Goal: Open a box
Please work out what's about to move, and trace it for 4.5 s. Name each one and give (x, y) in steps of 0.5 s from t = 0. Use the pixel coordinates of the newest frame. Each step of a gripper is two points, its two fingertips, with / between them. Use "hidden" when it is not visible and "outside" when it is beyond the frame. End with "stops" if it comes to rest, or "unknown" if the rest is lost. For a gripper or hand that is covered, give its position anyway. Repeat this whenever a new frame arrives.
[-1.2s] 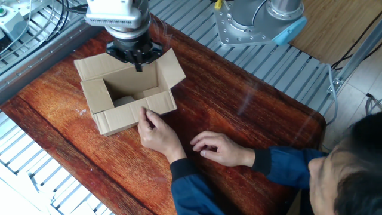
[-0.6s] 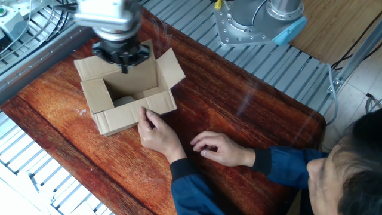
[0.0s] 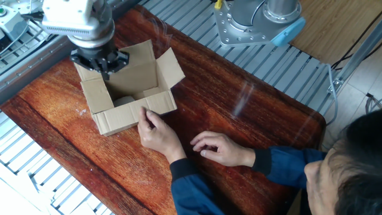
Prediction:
brown cardboard box: (128, 88) (128, 88) (127, 88) (124, 88) (123, 88) (121, 88) (121, 89) (120, 89) (123, 88) (126, 86)
gripper: (108, 76)/(107, 76) (115, 88)/(115, 88) (117, 94)/(117, 94) (104, 91)/(103, 91) (88, 81)/(87, 81) (72, 81)/(71, 81) (67, 91)/(66, 91) (71, 100)/(71, 100) (77, 104)/(76, 104) (84, 97)/(83, 97)

